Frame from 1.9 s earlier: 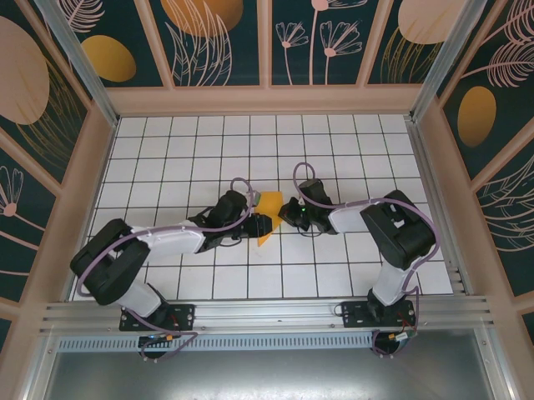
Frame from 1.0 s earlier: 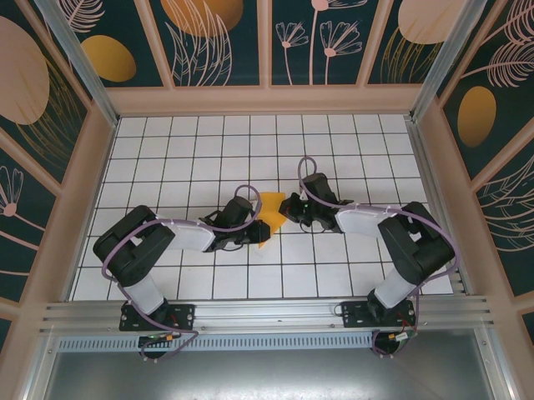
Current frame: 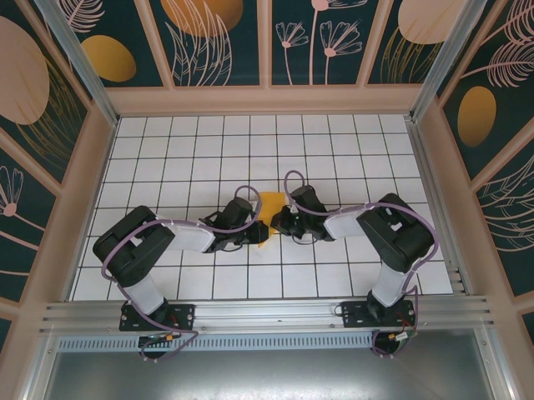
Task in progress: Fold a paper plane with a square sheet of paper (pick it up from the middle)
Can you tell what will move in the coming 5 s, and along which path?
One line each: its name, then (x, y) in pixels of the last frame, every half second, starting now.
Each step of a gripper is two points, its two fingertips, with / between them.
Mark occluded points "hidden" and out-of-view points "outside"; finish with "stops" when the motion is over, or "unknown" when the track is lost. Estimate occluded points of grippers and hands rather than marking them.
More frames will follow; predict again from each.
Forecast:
robot's left gripper: (265, 233)/(267, 233) (261, 233)/(263, 233) (261, 233)/(263, 234) (261, 234)/(263, 234) (260, 234)/(263, 234) (258, 233)/(262, 233) (267, 234)/(270, 234) (261, 243)/(264, 242) (246, 247)/(249, 247) (256, 226)/(260, 225) (256, 226)/(259, 226)
robot's right gripper: (272, 224)/(272, 224) (289, 212)/(289, 212) (272, 220)/(273, 220) (280, 217)/(281, 217) (272, 214)/(272, 214) (271, 222)/(271, 222) (271, 222)/(271, 222) (271, 222)/(271, 222) (270, 222)/(271, 222) (272, 224)/(273, 224) (285, 217)/(290, 220)

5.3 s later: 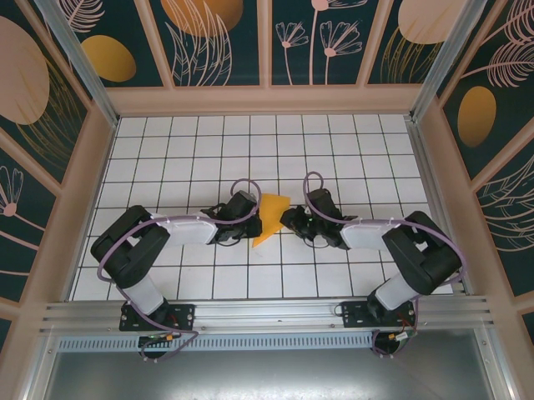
robot's left gripper: (256, 227)/(259, 227) (255, 227)/(258, 227) (255, 227)/(258, 227) (254, 228)/(258, 227) (249, 222)/(260, 222) (258, 232)/(274, 234) (253, 230)/(268, 232) (253, 233)/(263, 235) (254, 234)/(258, 234) (255, 236)/(259, 236) (263, 236)/(266, 236)
robot's right gripper: (282, 220)/(287, 224) (281, 218)/(287, 224) (280, 220)/(285, 226) (275, 217)/(279, 221) (266, 209)/(270, 211) (269, 205)/(274, 208) (268, 205)/(272, 208) (268, 205)/(271, 208) (268, 205)/(272, 208) (282, 194)/(289, 199) (280, 209)/(286, 212)

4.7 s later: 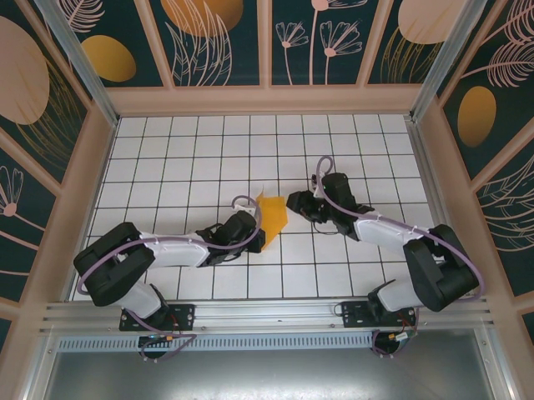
robot's left gripper: (260, 236)/(263, 236) (262, 237)/(265, 237) (262, 232)/(269, 234) (263, 232)/(270, 234) (258, 231)/(272, 234) (261, 231)/(276, 235) (262, 234)/(273, 237) (265, 235)/(271, 236) (266, 237)/(271, 238) (268, 235)/(275, 237) (269, 232)/(275, 234)
robot's right gripper: (286, 202)/(293, 206) (281, 216)/(284, 218) (281, 224)/(283, 225) (281, 224)/(283, 225) (279, 224)/(281, 225) (278, 222)/(280, 223) (277, 220)/(279, 222) (278, 221)/(280, 222) stops

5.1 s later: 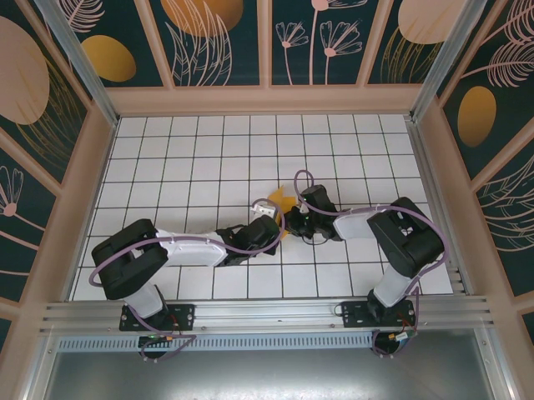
robot's left gripper: (268, 232)/(276, 234) (267, 236)/(274, 237) (268, 233)/(275, 235) (271, 235)/(273, 236) (275, 237)/(277, 237) (278, 237)/(279, 238) (278, 242)/(279, 242) (277, 241)/(278, 242) (275, 239)/(277, 239) stops
robot's right gripper: (280, 224)/(282, 226) (280, 224)/(282, 226) (280, 225)/(282, 226) (280, 225)/(282, 226) (280, 225)/(282, 226) (286, 219)/(289, 221) (290, 226)/(293, 227) (290, 226)/(292, 227) (285, 222)/(286, 223) (279, 220)/(280, 221) (279, 221)/(280, 222)

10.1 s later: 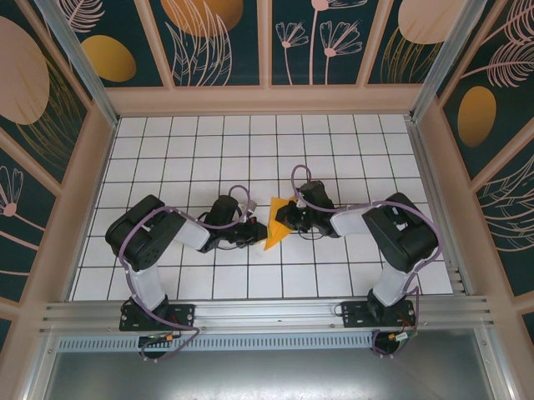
robot's left gripper: (270, 236)/(270, 235) (269, 235)/(270, 235) (268, 235)/(268, 235) (268, 235)/(268, 235) (268, 235)/(268, 235) (266, 235)/(267, 234) (265, 236)/(266, 236) (266, 239)/(268, 239) (267, 244)/(268, 243) (266, 245)/(267, 245) (251, 247)/(254, 246)

